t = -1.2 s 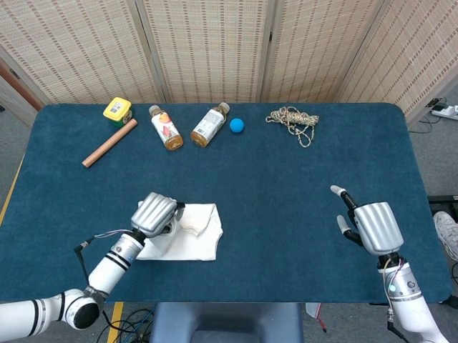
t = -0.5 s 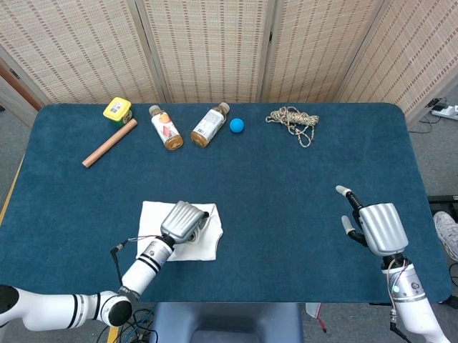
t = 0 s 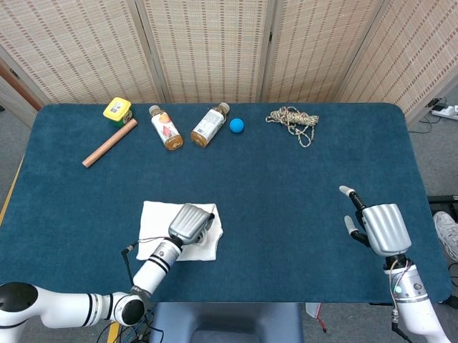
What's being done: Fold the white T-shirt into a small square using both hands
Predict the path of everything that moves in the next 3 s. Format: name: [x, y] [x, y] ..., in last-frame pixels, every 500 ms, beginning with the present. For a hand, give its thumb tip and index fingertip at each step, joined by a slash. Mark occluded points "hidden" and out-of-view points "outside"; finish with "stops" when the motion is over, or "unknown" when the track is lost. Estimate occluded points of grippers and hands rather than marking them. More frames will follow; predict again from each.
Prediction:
left robot hand: [203, 239]/[210, 224] [207, 235]/[223, 207] [198, 234]/[215, 205] [194, 230]/[211, 199] [204, 211]/[215, 179] [165, 208]/[172, 175] [103, 220]/[100, 188]
right robot hand: [347, 217]/[341, 188] [349, 217]/[343, 187] [349, 217]/[343, 187] [350, 217]/[344, 187] [354, 217]/[348, 187] [362, 216]/[357, 186] [372, 224]/[364, 202]

